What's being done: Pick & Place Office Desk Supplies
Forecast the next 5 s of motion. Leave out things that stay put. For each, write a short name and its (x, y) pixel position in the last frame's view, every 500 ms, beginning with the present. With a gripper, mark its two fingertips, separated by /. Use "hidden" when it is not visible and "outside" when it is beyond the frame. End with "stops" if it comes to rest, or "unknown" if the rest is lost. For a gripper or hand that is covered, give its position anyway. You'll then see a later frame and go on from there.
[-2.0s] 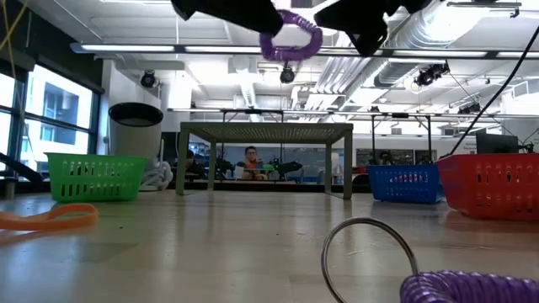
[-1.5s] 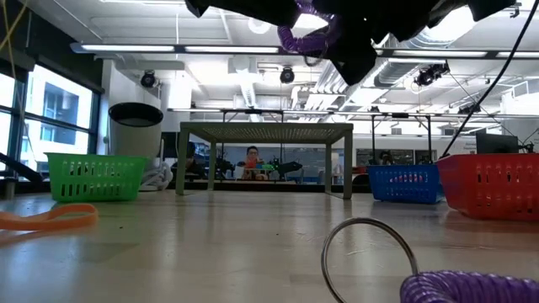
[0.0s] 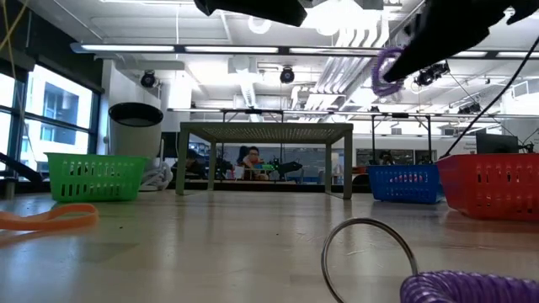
purple coil keychain: (387, 72) (414, 107) (422, 142) hidden hidden hidden hidden hidden hidden hidden hidden
robot's left gripper: (302, 18)/outside (303, 16)/outside (303, 16)/outside (302, 17)/outside (260, 61)/(263, 43) (165, 114)/(137, 118) (112, 150)/(70, 153) (100, 167)/(55, 170) (99, 174)/(54, 179) (100, 188)/(60, 197) (100, 206)/(59, 219)
robot's right gripper: (386, 80)/(385, 80) (423, 105)/(423, 105) (413, 147)/(413, 146) (406, 152)/(412, 148) (383, 110)/(391, 111) (382, 52)/(379, 61) (383, 45)/(375, 57) (385, 43)/(375, 55) (383, 42)/(374, 54) (381, 36)/(372, 49) (382, 9)/(369, 28)

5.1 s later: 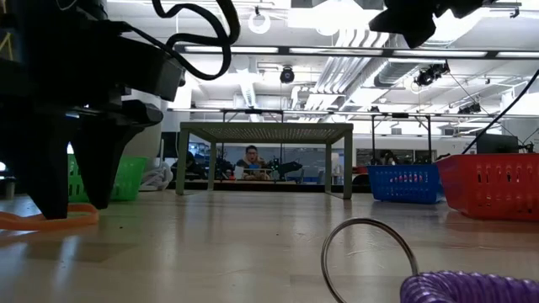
orange rubber band: (47, 218) (49, 220) (116, 212) (258, 85) (284, 59) (281, 66) (280, 70) (280, 72) (284, 86) (309, 102) (410, 92)
robot's left gripper: (100, 207)/(61, 220) (90, 213)/(82, 216) (152, 202)/(152, 202) (259, 87)/(259, 87) (287, 51)/(287, 51) (283, 55)/(283, 55) (283, 55)/(283, 55) (282, 55)/(282, 55) (282, 57)/(286, 54) (279, 58)/(299, 40) (279, 58)/(298, 35)
robot's right gripper: (383, 7)/(370, 26) (384, 6)/(370, 26) outside/(384, 1) (370, 8)/(357, 35) (317, 40)/(312, 63) (296, 32)/(290, 62) (285, 51)/(285, 74) (282, 68)/(282, 68) (283, 73)/(283, 73) (294, 86)/(294, 86) (393, 45)/(393, 45)

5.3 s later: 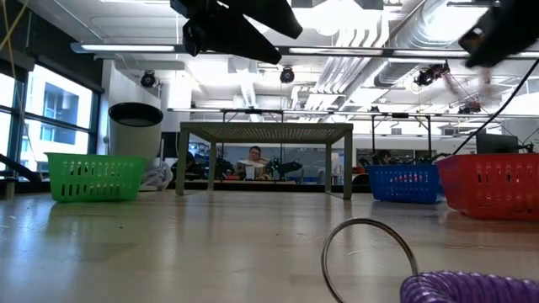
orange rubber band: (470, 86) (516, 127) hidden hidden hidden hidden hidden hidden hidden hidden hidden
robot's left gripper: (278, 57)/(297, 34) (277, 55)/(294, 27) (270, 43)/(284, 7) (252, 48)/(262, 10) (228, 50)/(236, 6) (65, 76)/outside (25, 60)/outside outside outside (1, 61)/outside (5, 64)/outside
robot's right gripper: (467, 64)/(467, 64) (537, 134)/(537, 134) outside/(537, 147) (521, 79)/(498, 91) (500, 10)/(456, 32) outside/(427, 52) outside outside outside (444, 24)/(383, 69) (452, 137)/(359, 151)

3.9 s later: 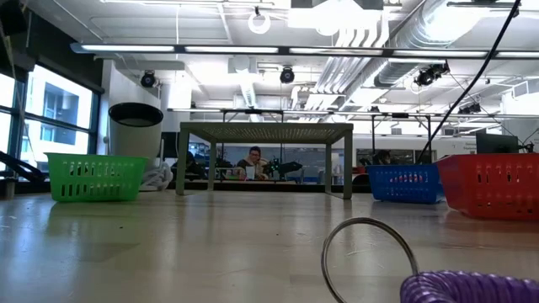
purple coil keychain: (451, 283) (451, 283) (452, 283) (453, 283) (452, 283) (438, 281) (487, 226) (408, 21) hidden (404, 141) hidden
robot's left gripper: outside outside (4, 64)/outside (5, 65)/outside (4, 66)/outside (3, 65)/outside (3, 65)/outside (72, 65)/(27, 1) (100, 75)/(88, 22) (92, 66)/(82, 7) (159, 84)/(166, 53)
robot's right gripper: outside (434, 33)/(384, 67) (450, 94)/(356, 126) (467, 278)/(372, 236) outside outside (450, 203)/(449, 202) (405, 24)/(404, 24) (392, 3)/(392, 3) (399, 120)/(399, 120) (413, 153)/(414, 152)

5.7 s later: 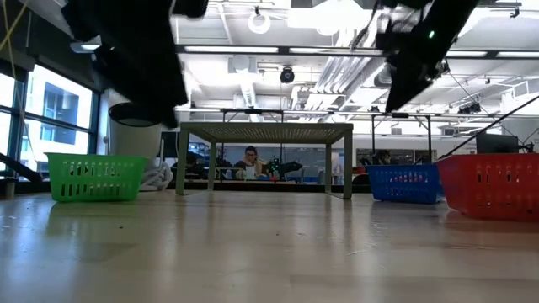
robot's left gripper: (179, 121)/(188, 101) (23, 140)/(44, 109) outside outside outside outside outside outside outside outside outside
robot's right gripper: (389, 112)/(395, 110) (375, 51)/(375, 56) (387, 6)/(370, 19) outside/(390, 6) outside outside outside/(394, 12) outside outside stops

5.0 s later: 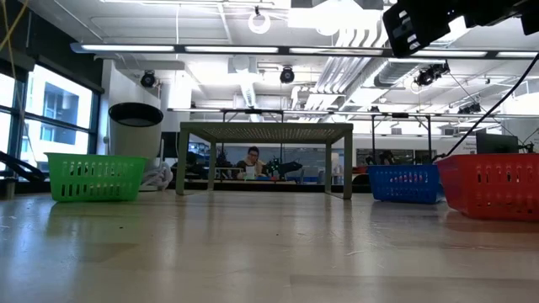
orange rubber band: hidden hidden hidden hidden hidden hidden hidden (168, 78) (343, 4) (362, 4) (352, 5)
robot's right gripper: outside outside outside outside outside outside outside outside (387, 2)/(368, 30) (349, 13)/(332, 42) (332, 21)/(317, 50)

